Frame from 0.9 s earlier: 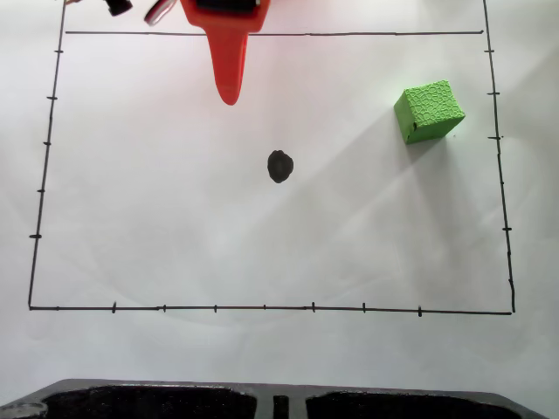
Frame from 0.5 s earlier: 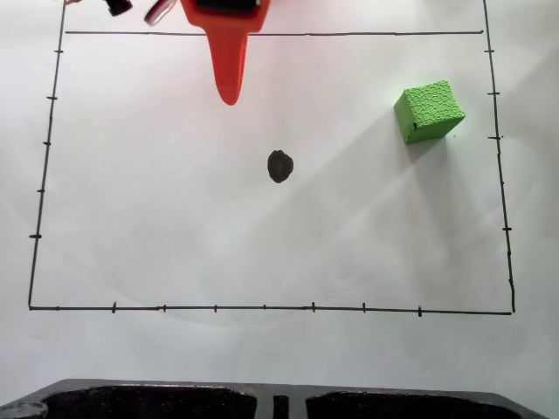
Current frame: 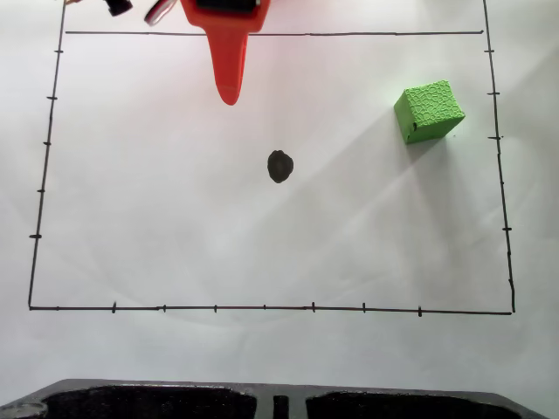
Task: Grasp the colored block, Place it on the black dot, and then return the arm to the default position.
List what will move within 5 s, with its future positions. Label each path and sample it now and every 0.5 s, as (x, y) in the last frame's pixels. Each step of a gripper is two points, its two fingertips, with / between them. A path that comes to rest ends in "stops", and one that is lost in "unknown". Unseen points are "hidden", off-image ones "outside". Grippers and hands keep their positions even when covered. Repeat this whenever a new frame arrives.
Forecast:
orange gripper: (231, 104)/(231, 95) (231, 104)/(231, 95) (231, 104)/(231, 95) (240, 97)/(240, 89) (309, 79)/(307, 71) (402, 66)/(399, 58) (441, 108)/(431, 70) (445, 155)/(429, 70) (440, 162)/(422, 75) (441, 162)/(419, 81) (437, 142)/(418, 84)

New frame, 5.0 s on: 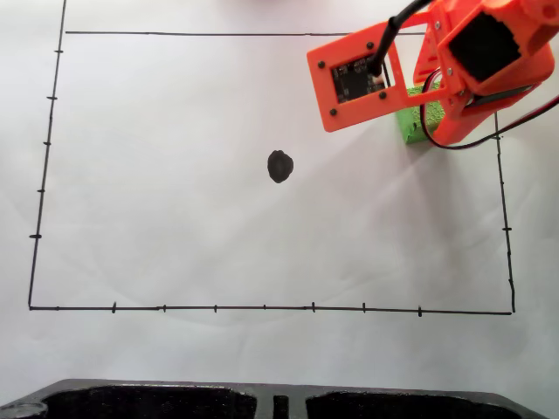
green block: (429, 112) (429, 107) (375, 125) (321, 142) (285, 155) (279, 163) stops
orange gripper: (437, 142)/(418, 84) (435, 131)/(418, 85) (382, 149)/(366, 101) (328, 167)/(314, 117) (289, 182)/(279, 131) (284, 191)/(273, 140) (284, 193)/(273, 139) (279, 142)/(259, 90) (274, 91)/(244, 42) (242, 65)/(241, 56) (239, 96)/(239, 88)

